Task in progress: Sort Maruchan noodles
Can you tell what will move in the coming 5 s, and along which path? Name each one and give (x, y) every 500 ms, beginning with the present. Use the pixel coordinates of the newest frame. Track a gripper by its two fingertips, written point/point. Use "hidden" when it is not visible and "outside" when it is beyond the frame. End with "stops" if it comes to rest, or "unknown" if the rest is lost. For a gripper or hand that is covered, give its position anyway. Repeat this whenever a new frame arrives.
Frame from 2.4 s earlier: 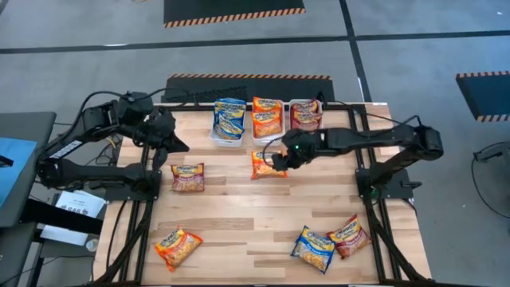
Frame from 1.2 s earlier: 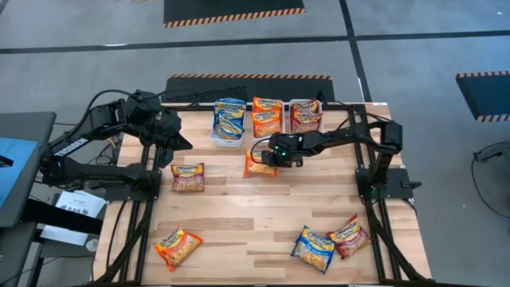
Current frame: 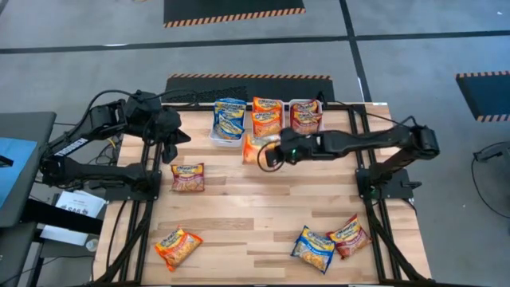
orange noodle packet: (258, 150) (260, 140) (262, 131) (264, 125) stops
robot's left gripper: (190, 139)/(190, 139) (191, 129)/(191, 129) (192, 115)/(192, 115) (196, 111)/(196, 111) (199, 114)/(199, 114) (199, 116)/(199, 116) (198, 117)/(198, 117) (198, 117)/(198, 117) (196, 120)/(196, 120) (188, 138)/(188, 138) (167, 163)/(167, 163)
robot's right gripper: (268, 152)/(269, 152) (279, 114)/(280, 114) (272, 122)/(272, 121) (273, 129)/(275, 127) (275, 130)/(282, 125) (261, 128)/(267, 124) (262, 136)/(268, 133) (265, 130)/(270, 127) (265, 132)/(270, 129) (269, 120)/(274, 117) (269, 152)/(273, 148)

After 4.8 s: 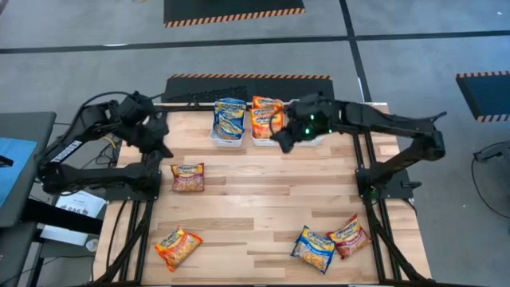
maroon noodle packet: (188, 178) (188, 178) (188, 178) (188, 178) (188, 178) (188, 178) (188, 179) (189, 181) (190, 183) (196, 184) (205, 185)
robot's left gripper: (174, 155)/(174, 155) (165, 174)/(166, 177) (189, 164)/(191, 168) (182, 164)/(184, 167) (181, 159)/(183, 162) (180, 164)/(182, 167) (180, 169)/(181, 171) (181, 179)/(181, 179) (183, 179)/(183, 179) (185, 182)/(185, 182) (202, 185)/(202, 185)
robot's right gripper: (270, 138)/(273, 135) (278, 168)/(281, 163) (287, 176)/(290, 171) (287, 176)/(290, 171) (287, 175)/(290, 169) (287, 175)/(290, 169) (286, 175)/(289, 169) (285, 171)/(289, 166) (285, 169)/(289, 164) (277, 167)/(280, 161) (273, 165)/(277, 157)

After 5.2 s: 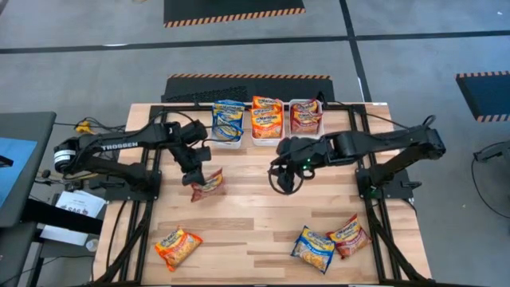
maroon noodle packet: (208, 186) (214, 185) (219, 184) (223, 182) (224, 182) (226, 181) (229, 180) (235, 181) (265, 147) (298, 120) (309, 121)
robot's left gripper: (206, 184)/(206, 184) (211, 183)/(211, 183) (218, 181)/(218, 181) (220, 180)/(220, 180) (221, 179)/(221, 179) (222, 178)/(222, 178) (227, 172)/(227, 172) (229, 169)/(228, 171) (236, 136)/(235, 140) (235, 114)/(235, 118) (234, 105)/(235, 109)
robot's right gripper: (268, 171)/(271, 163) (259, 171)/(261, 162) (248, 151)/(252, 140) (240, 166)/(240, 153) (228, 176)/(226, 164) (226, 179)/(225, 167) (230, 179)/(230, 174) (234, 182)/(234, 181) (264, 160)/(264, 159) (304, 109)/(304, 108) (304, 120)/(304, 119)

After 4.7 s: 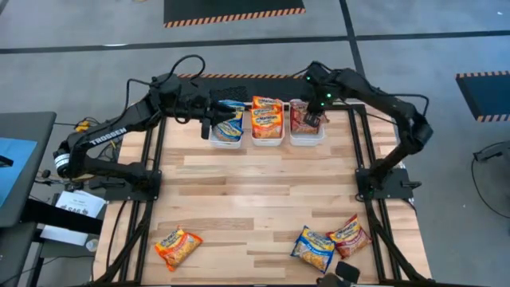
maroon noodle packet: (311, 118) (307, 123) (307, 126) stops
robot's left gripper: (235, 110)/(235, 114) (233, 104)/(234, 108) (233, 104)/(234, 108) (233, 104)/(234, 108) (233, 104)/(234, 108) (226, 109)/(227, 112) (219, 136)/(219, 140) (220, 145)/(219, 149) (220, 141)/(220, 145) stops
robot's right gripper: (308, 113)/(308, 111) (301, 122)/(302, 120) (302, 124)/(303, 123) (302, 126)/(305, 119) (315, 124)/(320, 116) (316, 134)/(321, 128) (327, 171)/(335, 166) (324, 208)/(332, 203) (317, 227)/(321, 218) (316, 243)/(319, 233) (313, 246)/(315, 239)

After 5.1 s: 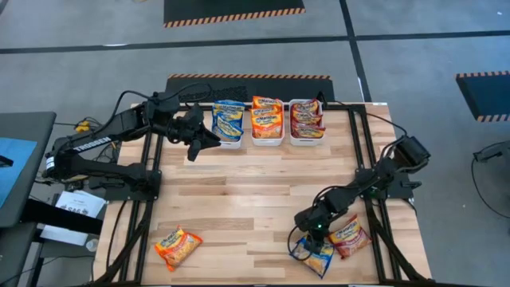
blue noodle packet: (313, 254) (309, 246) (278, 207) (251, 147) (234, 101) (225, 123) (225, 125) (227, 127) (228, 127) stops
robot's left gripper: (220, 139)/(221, 143) (220, 140)/(220, 143) (218, 136)/(219, 139) (209, 123)/(210, 127) (201, 105)/(203, 108) (198, 103)/(201, 106) (197, 108)/(200, 111) (199, 118)/(202, 120) (213, 129)/(216, 131) (217, 133)/(220, 136) (219, 138)/(221, 140)
robot's right gripper: (313, 246)/(315, 241) (308, 240)/(308, 240) (282, 207)/(282, 207) (255, 144)/(255, 144) (238, 93)/(238, 93) (227, 123)/(227, 123) (227, 119)/(227, 119) (231, 126)/(231, 126) (232, 124)/(233, 124) (232, 128)/(232, 127) (233, 130)/(236, 126)

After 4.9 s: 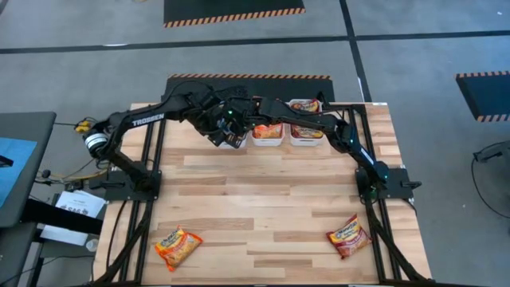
robot's left gripper: (219, 137)/(221, 139) (216, 144)/(218, 146) (215, 139)/(218, 141) (221, 140)/(223, 142) (225, 137)/(226, 138) (223, 143)/(225, 145) (211, 137)/(212, 138) (202, 129)/(204, 131) (200, 132)/(202, 134) (199, 136)/(201, 138) (193, 140)/(195, 143)
robot's right gripper: (232, 130)/(234, 126) (236, 132)/(240, 126) (235, 130)/(238, 124) (233, 128)/(237, 122) (236, 127)/(240, 122) (232, 123)/(236, 118) (234, 132)/(238, 127) (238, 134)/(241, 130) (236, 140)/(239, 136) (248, 135)/(251, 131) (272, 165)/(274, 159)

